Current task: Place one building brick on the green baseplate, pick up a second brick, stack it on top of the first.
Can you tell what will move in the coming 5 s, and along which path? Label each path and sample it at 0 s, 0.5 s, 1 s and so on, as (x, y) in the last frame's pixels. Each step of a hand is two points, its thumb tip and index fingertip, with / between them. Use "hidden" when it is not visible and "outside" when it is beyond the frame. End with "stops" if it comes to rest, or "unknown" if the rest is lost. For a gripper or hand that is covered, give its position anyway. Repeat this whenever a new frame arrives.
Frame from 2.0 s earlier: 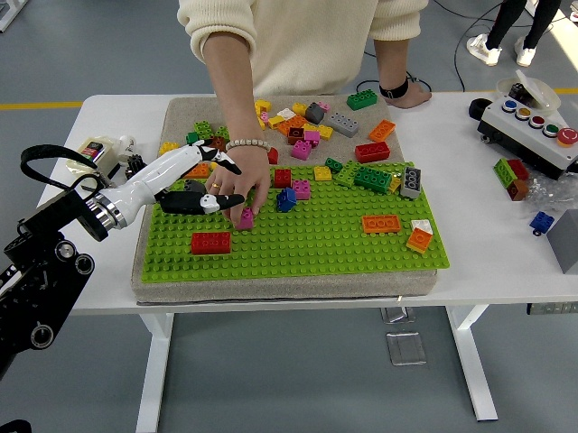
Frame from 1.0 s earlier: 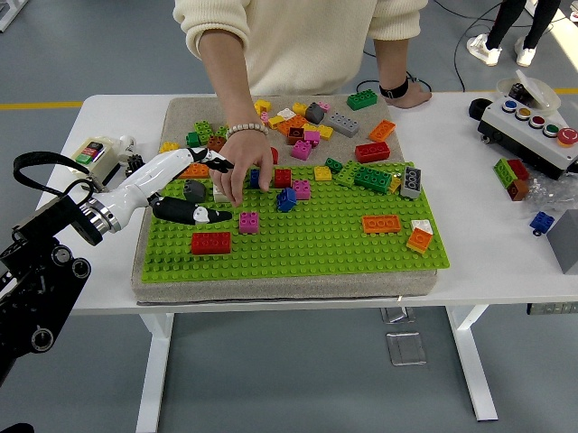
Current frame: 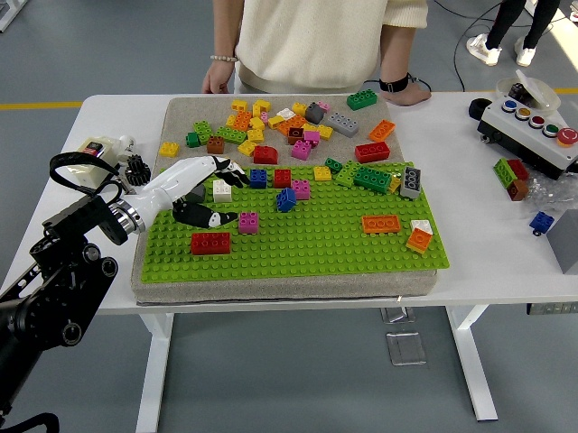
robot hand: (237, 216)/(248, 183) (240, 199)/(253, 193) (248, 228)/(266, 191) (252, 230)/(269, 193) (252, 231)/(269, 193) (249, 235)/(266, 197) (245, 235)/(262, 198) (244, 233)/(258, 207) (246, 229)/(256, 211) (245, 226)/(253, 211) (244, 222)/(250, 210)
human hand on the left: (226, 92)/(216, 95) (236, 90)/(223, 96) (406, 26)/(406, 47) (413, 21)/(413, 39) (416, 16)/(417, 31) (420, 0)/(427, 5) outside (291, 77)/(284, 83) (187, 90)/(167, 95) (166, 97)/(160, 92) (161, 106)/(160, 92)

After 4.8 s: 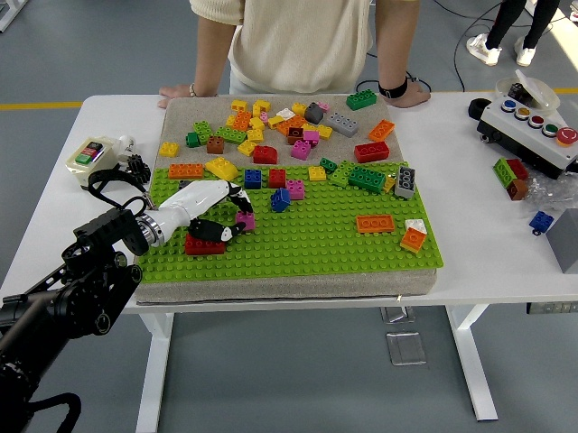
pink square brick: (245, 221) (244, 215) (242, 211) (239, 208) (234, 206) (225, 207) (213, 211) (204, 215) (198, 224) (196, 230) (195, 233)
robot hand: (244, 225)/(250, 212) (243, 219)/(250, 206) (241, 215)/(247, 201) (237, 212)/(244, 198) (232, 211)/(239, 197) (223, 212)/(230, 197) (211, 216)/(218, 201) (203, 222)/(209, 206) (196, 231)/(203, 215) (195, 237)/(201, 221) (194, 240)/(200, 224)

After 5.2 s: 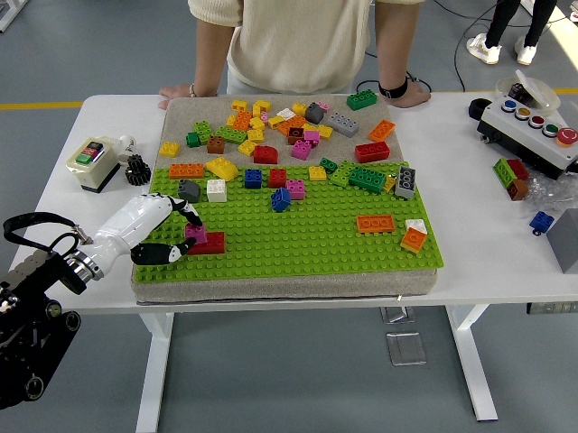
robot hand: (193, 241)/(200, 225) (194, 241)/(200, 226) (194, 242)/(200, 226) (192, 244)/(199, 225) (194, 245)/(201, 221) (195, 251)/(201, 221) (203, 262)/(198, 225) (204, 261)/(195, 227) (205, 263)/(196, 230) stops

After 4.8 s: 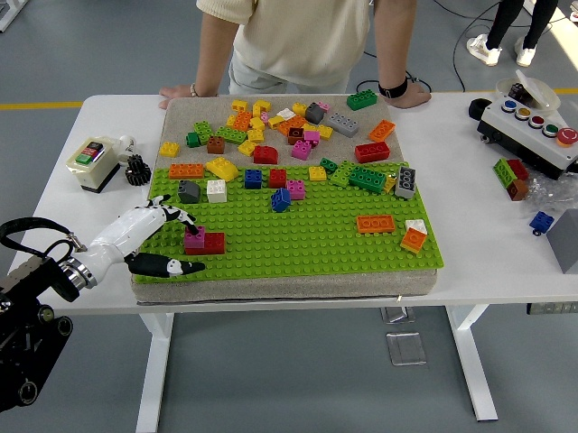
blue square brick: (281, 199) (281, 199) (281, 199) (281, 199) (281, 199) (281, 199) (281, 199) (281, 199) (281, 199) (281, 199) (251, 202)
robot hand: (204, 266)/(196, 233) (203, 267)/(196, 234) (201, 265)/(194, 234) (202, 265)/(195, 233) (203, 263)/(195, 230) (203, 252)/(195, 216) (199, 233)/(190, 197) (196, 217)/(186, 179) (195, 209)/(185, 171) (192, 203)/(182, 165) (190, 197)/(179, 159)
human hand on the left: (161, 106)/(160, 92) (161, 106)/(160, 92) (161, 106)/(160, 92) (168, 100)/(157, 90) (184, 97)/(164, 93) (235, 106)/(212, 113) (266, 124)/(248, 134) (257, 142)/(242, 150) (228, 152)/(211, 162) (249, 169)/(241, 182) (253, 187)/(253, 206)

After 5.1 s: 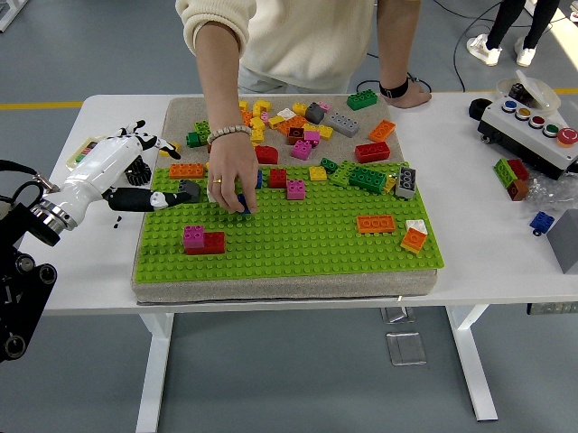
blue square brick: (243, 203) (241, 214) stops
robot hand: (190, 196)/(179, 158) (191, 197)/(180, 159) (196, 203)/(186, 165) (218, 224)/(217, 180) (234, 219)/(241, 174) (240, 196)/(252, 165) (245, 208)/(259, 175) (247, 222)/(260, 188) (245, 228)/(257, 195) (242, 228)/(254, 196) (241, 230)/(253, 200)
human hand on the left: (252, 191)/(253, 211) (250, 204)/(253, 223) (204, 111)/(197, 112) (174, 97)/(162, 97) (166, 100)/(155, 99) (163, 103)/(156, 94) stops

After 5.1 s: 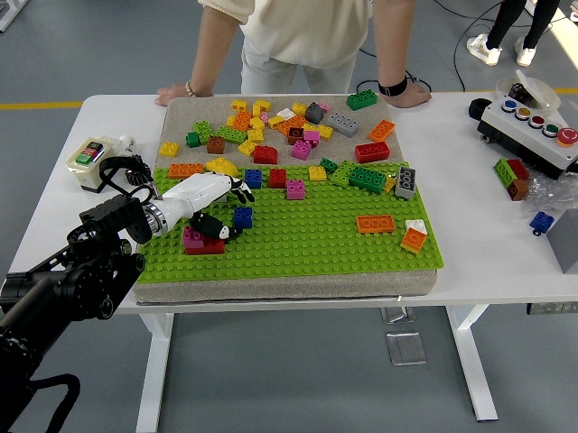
blue square brick: (243, 217) (243, 217) (243, 217) (242, 211) (245, 208) (246, 207) (241, 212) (234, 217) (228, 223) (221, 229) (217, 233)
robot hand: (241, 230)/(253, 200) (241, 229)/(250, 207) (240, 228)/(250, 207) (241, 221)/(250, 201) (244, 217)/(253, 198) (245, 216)/(254, 197) (240, 222)/(249, 202) (233, 227)/(242, 206) (226, 234)/(235, 213) (220, 239)/(228, 218) (217, 242)/(224, 222)

